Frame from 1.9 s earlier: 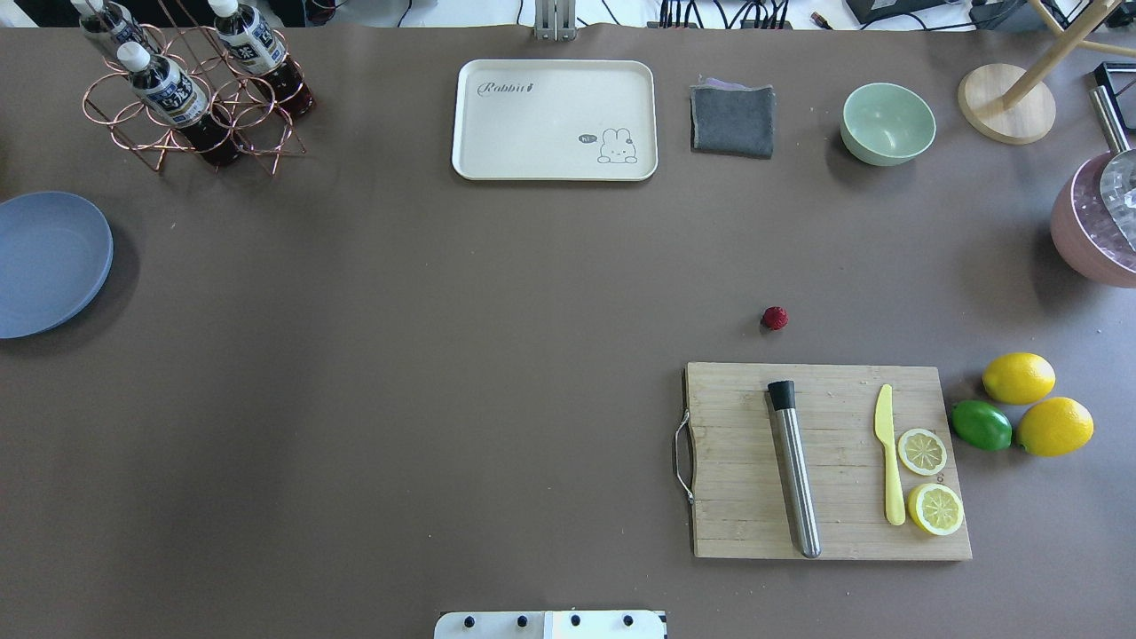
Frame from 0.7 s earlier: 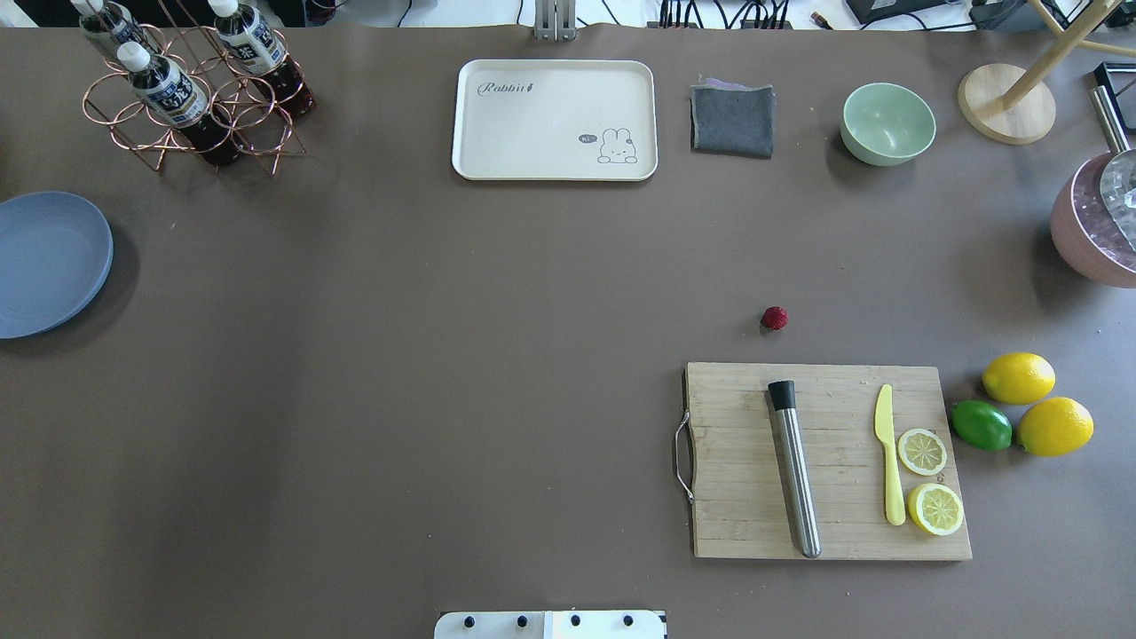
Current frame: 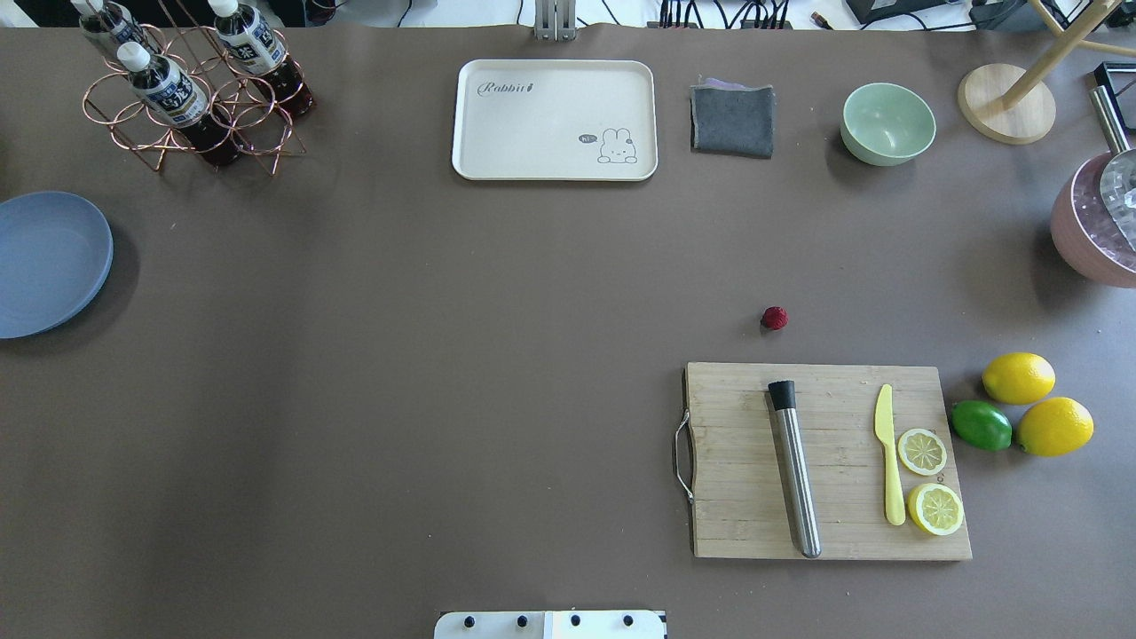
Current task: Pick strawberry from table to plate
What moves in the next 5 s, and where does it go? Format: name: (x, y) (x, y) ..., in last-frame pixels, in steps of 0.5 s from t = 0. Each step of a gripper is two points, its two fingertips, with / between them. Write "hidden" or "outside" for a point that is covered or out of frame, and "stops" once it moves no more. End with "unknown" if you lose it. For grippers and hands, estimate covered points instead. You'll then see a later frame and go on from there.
blue plate: (32, 264) (32, 264) (32, 264) (32, 264) (32, 264) (32, 264) (32, 264) (32, 264) (58, 242) (88, 215) (204, 221)
robot's left gripper: outside outside outside outside outside outside outside outside outside outside (110, 218)/(113, 217)
robot's right gripper: outside outside outside outside outside outside outside outside outside (1116, 196)/outside (950, 213)/(1023, 218)

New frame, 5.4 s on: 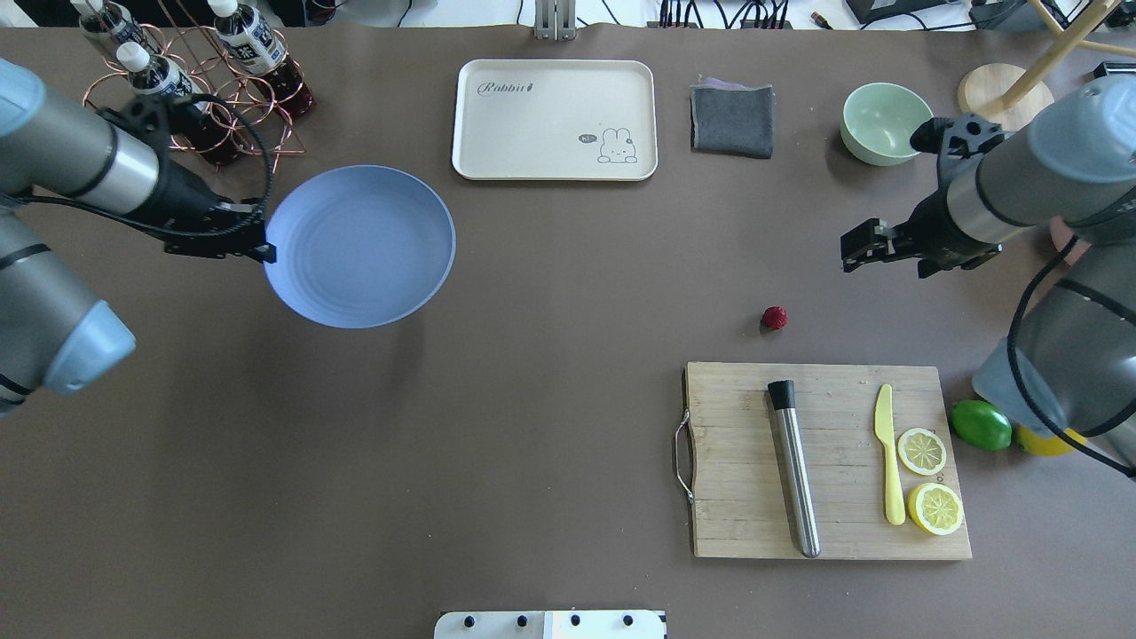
blue plate: (359, 247) (488, 311) (527, 339) (522, 349) stops
red strawberry: (774, 318) (774, 318) (774, 318) (760, 309) (721, 288) (601, 311) (543, 337) hidden (531, 353) stops
robot's left gripper: (288, 261)/(291, 260) (406, 320)/(409, 320) (441, 349)/(444, 348) (425, 353)/(461, 344) (357, 320)/(419, 307) (185, 264)/(249, 266) (118, 251)/(181, 257) (110, 252)/(174, 258) (108, 253)/(172, 258) (72, 255)/(137, 257) outside/(47, 277)
robot's right gripper: (836, 273)/(905, 278) (770, 314)/(834, 315) (742, 314)/(802, 314) (751, 314)/(772, 313) (705, 287)/(727, 288) (585, 306)/(608, 309) (522, 339)/(544, 343) (516, 351)/(538, 354) (505, 336)/(552, 343) (625, 248)/(696, 258) (927, 174)/(1000, 167)

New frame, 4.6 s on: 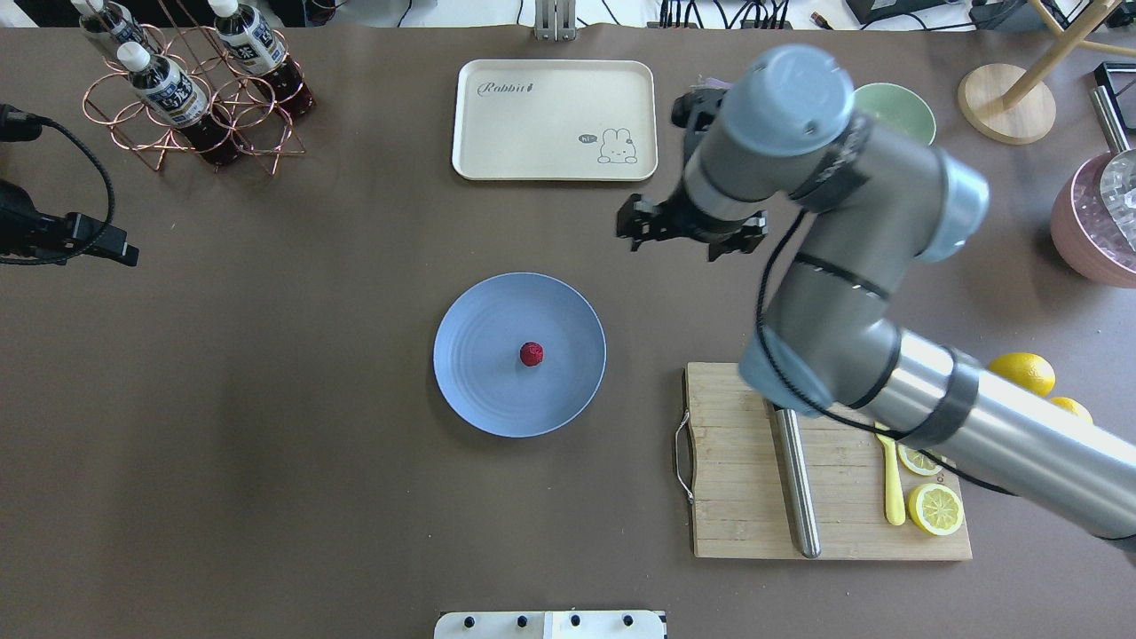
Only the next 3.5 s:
robot's left gripper: (62, 256)/(128, 258) outside/(28, 280) outside outside outside outside stops
robot's right gripper: (666, 235)/(738, 242) (973, 165)/(1046, 156) outside outside outside outside stops

